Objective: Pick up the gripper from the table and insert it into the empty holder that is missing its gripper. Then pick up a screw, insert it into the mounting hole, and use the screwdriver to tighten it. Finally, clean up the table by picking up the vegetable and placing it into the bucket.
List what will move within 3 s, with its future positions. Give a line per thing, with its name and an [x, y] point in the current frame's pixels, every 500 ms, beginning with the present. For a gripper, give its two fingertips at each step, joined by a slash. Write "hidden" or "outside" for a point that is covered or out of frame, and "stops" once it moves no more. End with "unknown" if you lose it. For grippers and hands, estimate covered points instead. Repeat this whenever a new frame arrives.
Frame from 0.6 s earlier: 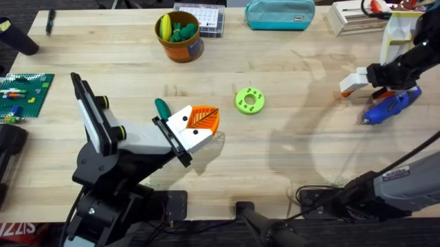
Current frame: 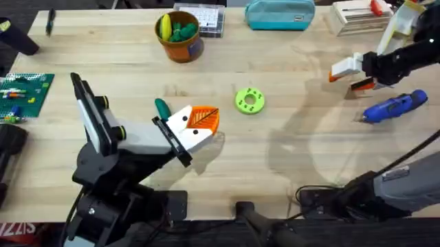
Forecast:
right gripper: [330, 82]/[352, 89] [399, 63]/[415, 78] [419, 67]/[433, 90] [406, 87]/[422, 117] [389, 91]/[408, 117] [393, 95]/[406, 115] [396, 97]/[405, 114]

